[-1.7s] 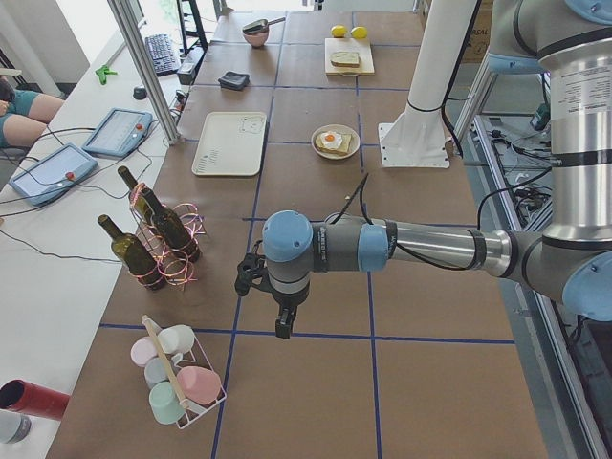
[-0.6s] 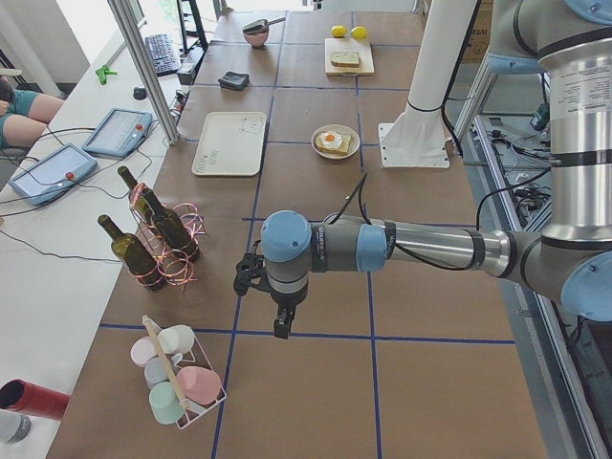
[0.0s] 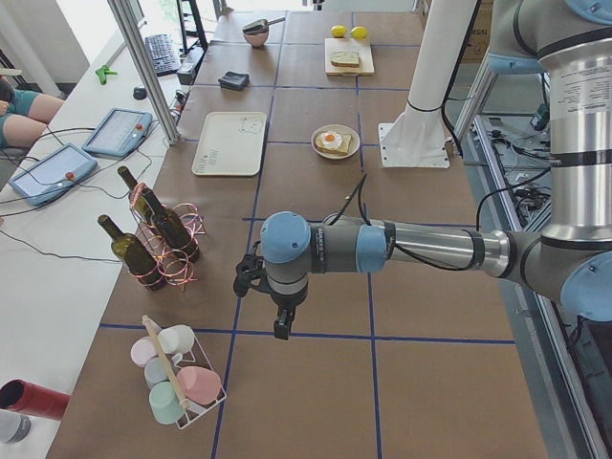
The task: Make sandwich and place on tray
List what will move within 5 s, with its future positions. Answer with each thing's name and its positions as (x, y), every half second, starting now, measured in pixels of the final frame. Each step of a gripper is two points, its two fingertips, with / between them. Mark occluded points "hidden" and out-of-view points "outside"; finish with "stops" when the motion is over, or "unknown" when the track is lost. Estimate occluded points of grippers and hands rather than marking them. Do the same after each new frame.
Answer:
plain bread slice: (345, 58) (345, 58) (345, 58) (345, 58) (345, 58) (346, 59) (345, 60) (341, 63) (337, 66) (334, 79) (334, 105)
robot's right gripper: (321, 20)/(317, 14) (328, 37)/(325, 31) (336, 53)/(333, 47) (339, 58)/(336, 54) (342, 62)/(339, 57) (342, 62)/(340, 60) (342, 61)/(341, 61) (342, 60)/(342, 60) (337, 61)/(337, 61) (324, 71)/(324, 71) (324, 97)/(324, 97)

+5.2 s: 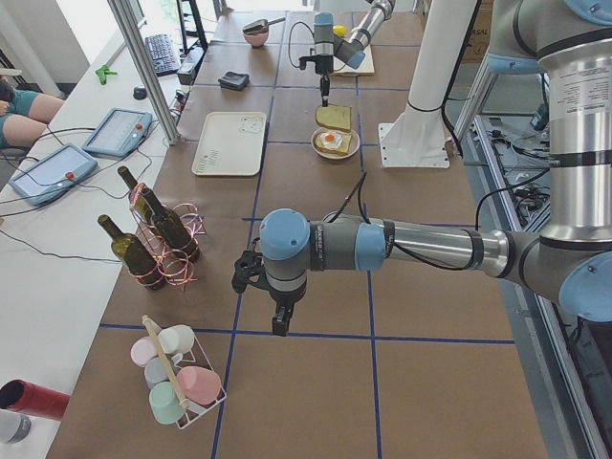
plain bread slice: (334, 118) (333, 125) (333, 132) (333, 135) (333, 135) (333, 135) (333, 135) (333, 135) hidden hidden hidden
robot's left gripper: (284, 329)/(294, 294) (284, 329)/(294, 294) (284, 329)/(294, 294) (284, 329)/(294, 294) (284, 329)/(294, 294) (267, 315)/(280, 281) (228, 275)/(249, 247) (247, 220)/(267, 197) (286, 181)/(298, 158) (309, 159)/(314, 138) (318, 156)/(320, 144)
robot's right gripper: (327, 111)/(327, 111) (328, 123)/(328, 123) (328, 128)/(328, 128) (327, 128)/(327, 128) (308, 110)/(310, 107) (298, 83)/(298, 78) (305, 50)/(301, 44) (311, 21)/(308, 14) (320, 11)/(317, 3) stops

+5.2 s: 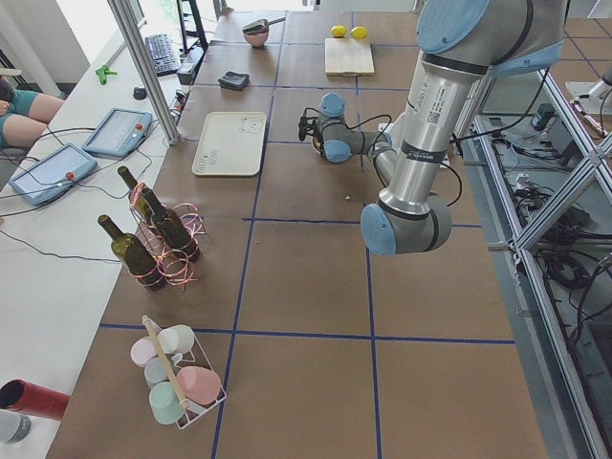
plain bread slice: hidden (333, 135) (332, 134) (331, 133) (307, 128) (273, 126) (230, 128) (227, 130) stops
round white plate: (336, 142) (336, 142) (335, 141) (333, 140) (309, 134) (275, 133) (232, 135) stops
bread slice with fried egg: hidden (334, 142) (333, 142) (331, 141) (307, 135) (273, 134) (231, 136) (228, 138) stops
robot's left gripper: (323, 157)/(324, 148) (327, 162)/(328, 153) (330, 159)/(330, 157) (327, 156)/(327, 155) (304, 150)/(304, 149) (262, 148)/(262, 147) (233, 149)/(233, 148) (229, 152)/(229, 146) (230, 151)/(232, 132) (259, 152)/(265, 132) (251, 200)/(264, 180)

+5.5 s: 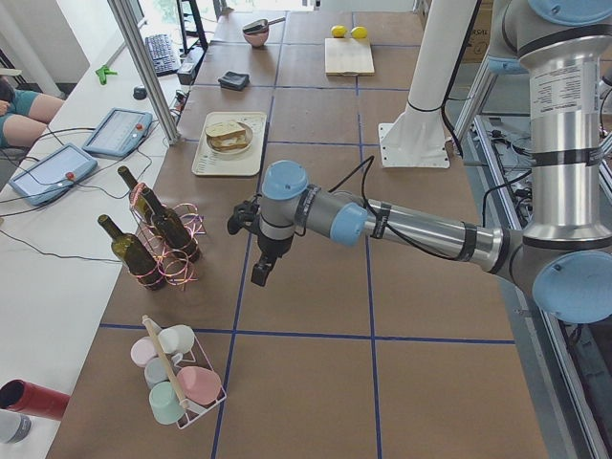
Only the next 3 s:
robot's left gripper: (261, 282)/(277, 256) (294, 320)/(305, 288) (298, 336)/(306, 302) stops

